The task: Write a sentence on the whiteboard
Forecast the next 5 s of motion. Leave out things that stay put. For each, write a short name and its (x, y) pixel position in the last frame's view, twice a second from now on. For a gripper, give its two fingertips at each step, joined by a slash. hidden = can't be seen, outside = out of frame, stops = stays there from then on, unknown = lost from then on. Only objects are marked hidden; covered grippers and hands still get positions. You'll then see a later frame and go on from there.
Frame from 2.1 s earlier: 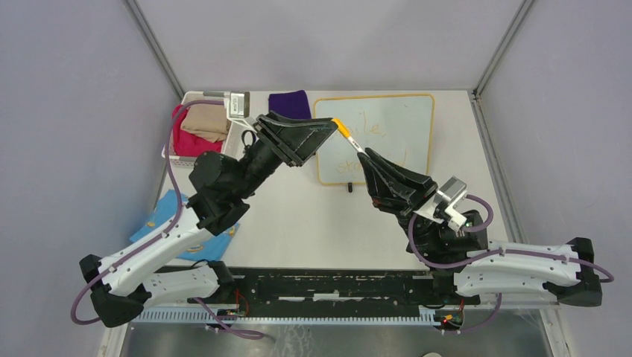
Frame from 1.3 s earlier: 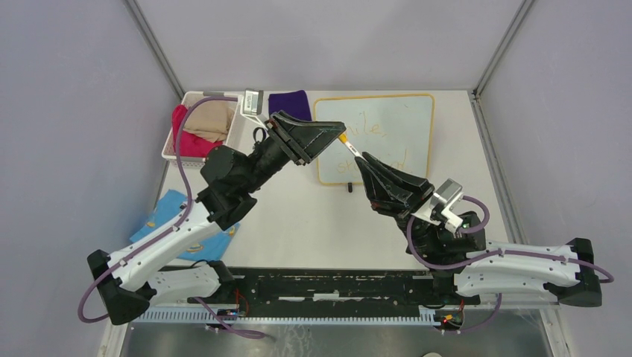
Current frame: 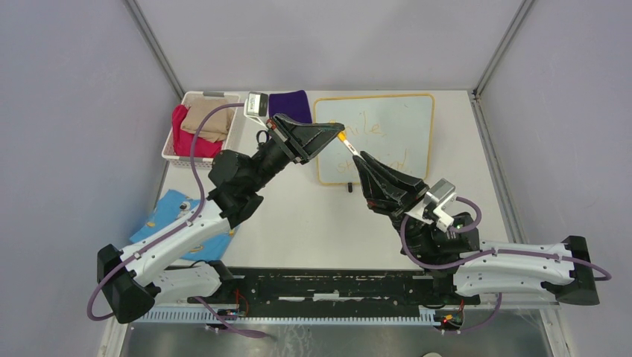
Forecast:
marker with orange cap: (354, 151) (354, 150) (355, 147) (356, 144) (350, 144) (351, 146) (349, 146) (347, 147) (347, 147) (345, 150) (334, 168)
robot's left gripper: (343, 126)/(343, 126) (344, 126)/(344, 126) (346, 124)/(346, 124) (351, 118)/(351, 118) (363, 155)/(363, 157) (336, 131)/(334, 132) (343, 133)/(343, 133) (347, 134)/(344, 134) (344, 137)/(342, 137) (343, 140)/(343, 140) (333, 161)/(333, 161)
robot's right gripper: (357, 153)/(360, 151) (355, 153)/(358, 151) (356, 150)/(359, 148) (360, 145)/(363, 143) (350, 148)/(353, 146) (356, 150)/(359, 148) (354, 151)/(357, 149) (353, 151)/(356, 148) (350, 152)/(353, 150) (343, 160)/(359, 148) (353, 180)/(367, 165)

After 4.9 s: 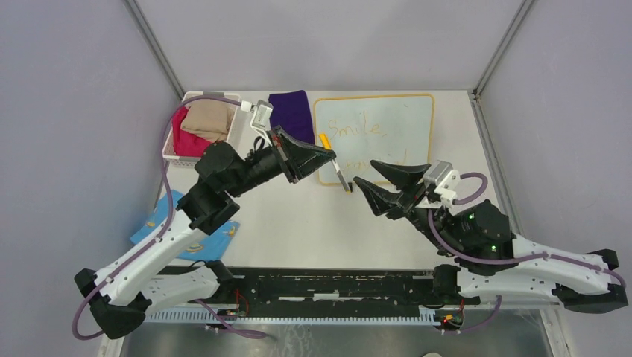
marker with orange cap: (335, 164) (329, 194) (327, 198) (327, 203) hidden (315, 216) (301, 205) stops
robot's left gripper: (335, 152)/(335, 152) (331, 185)/(331, 185) (331, 192)/(331, 192) (296, 175)/(311, 183) (265, 168)/(286, 173) (250, 170)/(273, 171) (245, 169)/(268, 170) (247, 170)/(269, 170) (249, 170)/(271, 171) stops
robot's right gripper: (353, 177)/(367, 161) (328, 208)/(338, 194) (324, 205)/(326, 202) (328, 208)/(328, 208) (329, 221)/(329, 221) (325, 221)/(325, 221) (302, 207)/(302, 207) (297, 207)/(297, 207) (297, 208)/(301, 206) (296, 207)/(301, 205) (297, 205)/(307, 201)

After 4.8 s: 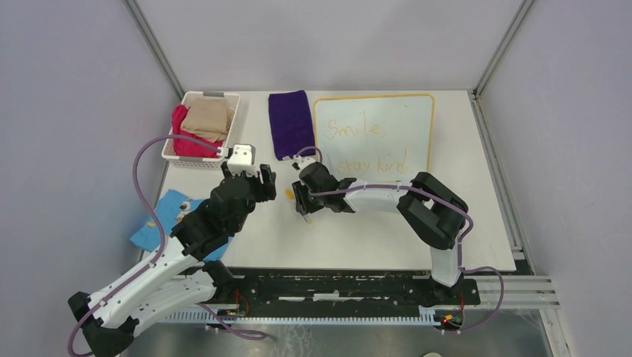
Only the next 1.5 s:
robot's left gripper: (252, 171)/(274, 172) (257, 172)/(280, 174) (266, 168)/(292, 170) (277, 159)/(303, 161)
robot's right gripper: (298, 207)/(307, 204) (299, 196)/(310, 190) (361, 184)/(390, 173) (395, 180)/(426, 182)

